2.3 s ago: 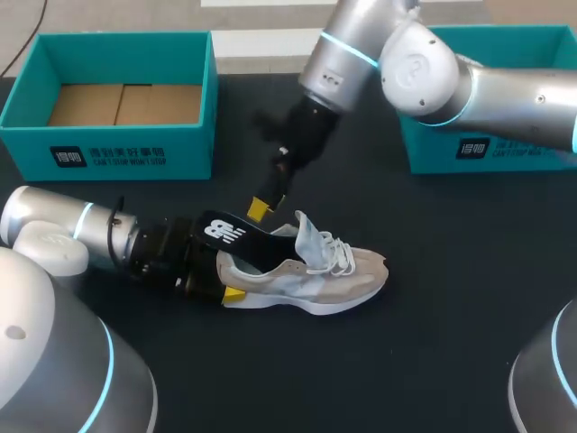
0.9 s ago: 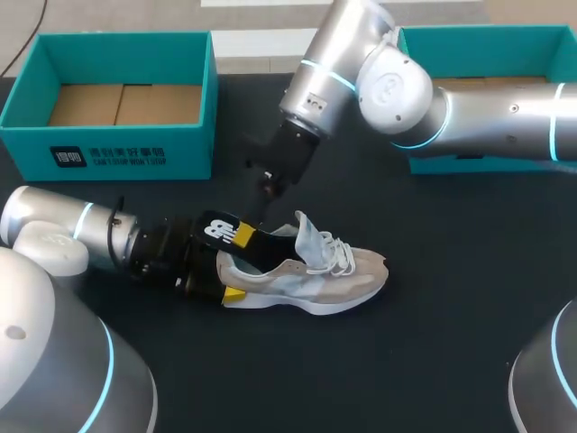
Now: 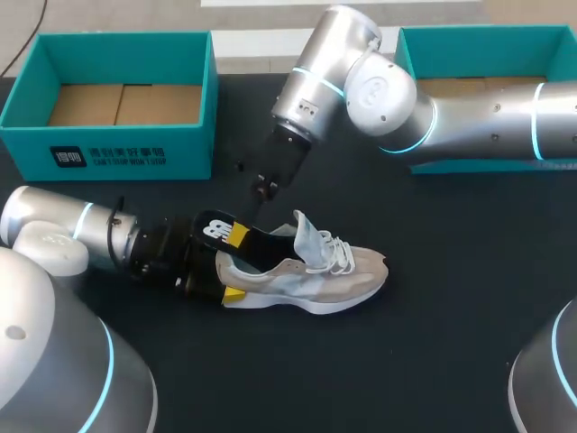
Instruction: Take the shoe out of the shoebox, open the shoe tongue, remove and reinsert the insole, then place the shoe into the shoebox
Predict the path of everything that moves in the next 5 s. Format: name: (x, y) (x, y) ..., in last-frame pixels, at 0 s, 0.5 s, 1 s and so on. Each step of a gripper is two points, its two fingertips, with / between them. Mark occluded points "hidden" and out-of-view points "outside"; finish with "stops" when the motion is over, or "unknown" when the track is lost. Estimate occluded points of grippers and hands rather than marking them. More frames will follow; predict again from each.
black insole with blue underside: (268, 251) (268, 251) (247, 222) (223, 182) (206, 142) (215, 116) (244, 84) (266, 74) (284, 67) (326, 53) (352, 64)
robot's right gripper: (233, 248)/(235, 246) (235, 250)/(235, 249) (217, 223)/(217, 223) (183, 154)/(183, 154) (178, 124)/(178, 125) (190, 77)/(190, 77) (221, 41)/(221, 41) (237, 29)/(238, 29) (245, 23)/(246, 23) outside (341, 5)/(342, 5)

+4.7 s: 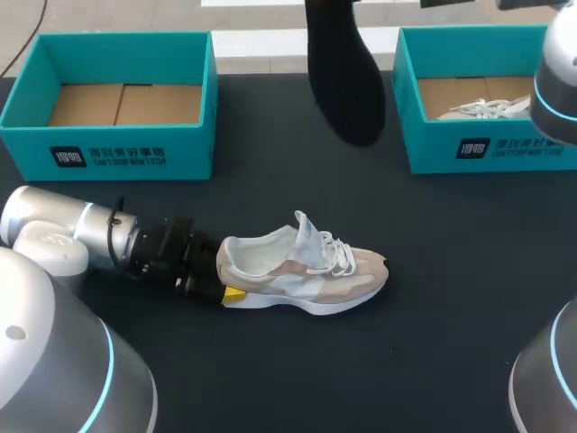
beige and white sneaker: (300, 272) (300, 272) (300, 272) (300, 272) (300, 272) (300, 272) (300, 272) (298, 273) (290, 276) stops
black insole with blue underside: (343, 47) (358, 75) (374, 102) (387, 127) (387, 137) (387, 147) (389, 152) stops
robot's left gripper: (250, 265)/(244, 297) (250, 265)/(244, 297) (250, 265)/(244, 297) (250, 265)/(244, 297) (250, 265)/(244, 297) (250, 265)/(244, 297) (250, 265)/(245, 297) (247, 267)/(240, 300) (229, 262)/(225, 296) (218, 260)/(215, 293) (202, 248)/(199, 281)
robot's right gripper: outside (352, 13)/(353, 14) (360, 46)/(361, 47) (367, 65)/(368, 66) (365, 77)/(365, 79) (364, 87)/(364, 88) (367, 91)/(367, 93) stops

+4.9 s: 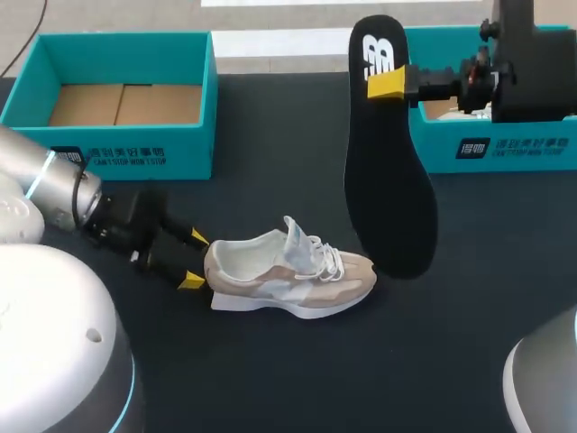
beige and white sneaker: (288, 276) (288, 276) (288, 276) (288, 276) (288, 276) (288, 276) (288, 276) (288, 276) (288, 276) (288, 276) (284, 264)
robot's left gripper: (204, 253)/(201, 285) (197, 247)/(195, 279) (198, 236)/(201, 271) (207, 228)/(203, 268) (208, 227)/(205, 269) (212, 216)/(209, 258) (242, 203)/(237, 244) (264, 213)/(261, 253) (279, 232)/(276, 269) (280, 244)/(279, 261) (277, 249)/(276, 251)

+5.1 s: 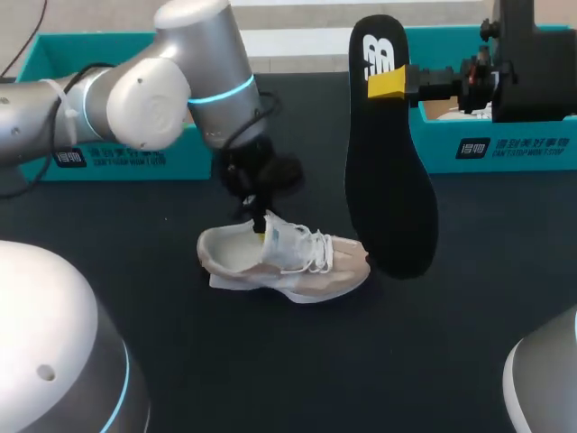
beige and white sneaker: (283, 261) (278, 260) (273, 259) (285, 256) (289, 263) (294, 265) (306, 271) stops
robot's left gripper: (274, 244)/(273, 245) (277, 244)/(275, 244) (276, 244)/(274, 244) (308, 239)/(306, 239) (306, 253)/(304, 252) (307, 253)/(305, 252) (319, 259)/(317, 258) (333, 257)/(314, 245) (334, 209)/(294, 193) (308, 175)/(264, 163) (286, 152)/(236, 143)

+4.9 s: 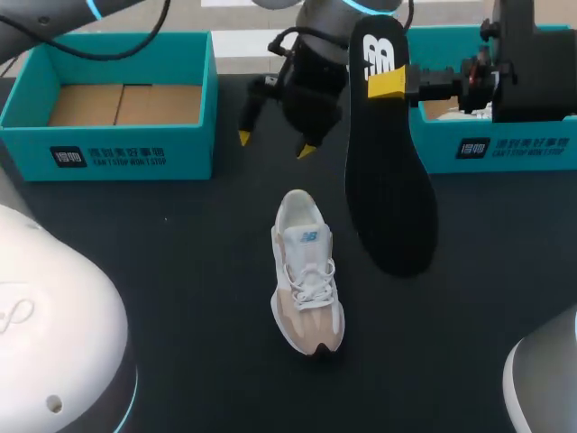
black insole with blue underside: (389, 152) (389, 152) (396, 137) (371, 133) (347, 100) (320, 89) (306, 96) (290, 98) (274, 101) (256, 87) (243, 88)
robot's left gripper: (293, 156)/(243, 146) (276, 148)/(223, 144) (268, 126)/(214, 132) (257, 93)/(205, 113) (254, 67)/(207, 96) (244, 51)/(210, 88) (241, 53)/(221, 94) (245, 53)/(228, 94) (249, 55)/(242, 97) (245, 61)/(245, 104) (238, 80)/(241, 100)
robot's right gripper: (368, 93)/(368, 93) (368, 93)/(368, 93) (382, 72)/(382, 73) (357, 69)/(357, 70) (331, 37)/(332, 39) (306, 26)/(306, 28) (302, 40)/(303, 42) (288, 33)/(288, 35) (275, 53)/(276, 55) (257, 41)/(257, 43) (246, 43)/(247, 45)

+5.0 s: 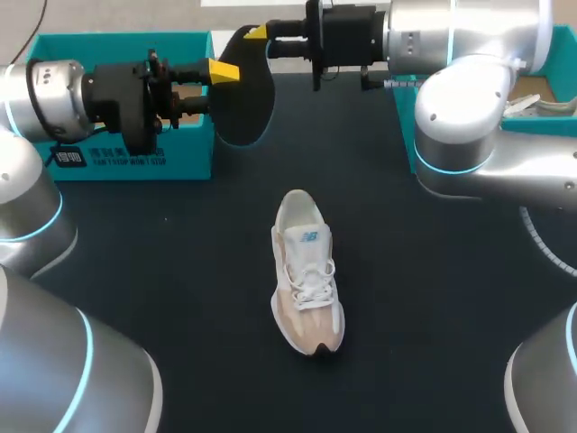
black insole with blue underside: (243, 88) (244, 90) (229, 85) (213, 88) (210, 91) (214, 88) (217, 85) (220, 82) (224, 79) (218, 79) (229, 87)
robot's left gripper: (238, 80)/(241, 100) (245, 87)/(245, 90) (229, 84)/(230, 87) (208, 93)/(209, 96) (209, 93)/(210, 96) (213, 91)/(214, 94) (218, 90)/(218, 93) (223, 78)/(224, 83) (219, 81)/(220, 86) (214, 82)/(213, 87) (227, 86)/(225, 89)
robot's right gripper: (246, 43)/(247, 45) (247, 45)/(248, 47) (261, 28)/(263, 61) (292, 31)/(294, 83) (297, 40)/(300, 85) (334, 43)/(338, 86) (342, 50)/(347, 92) stops

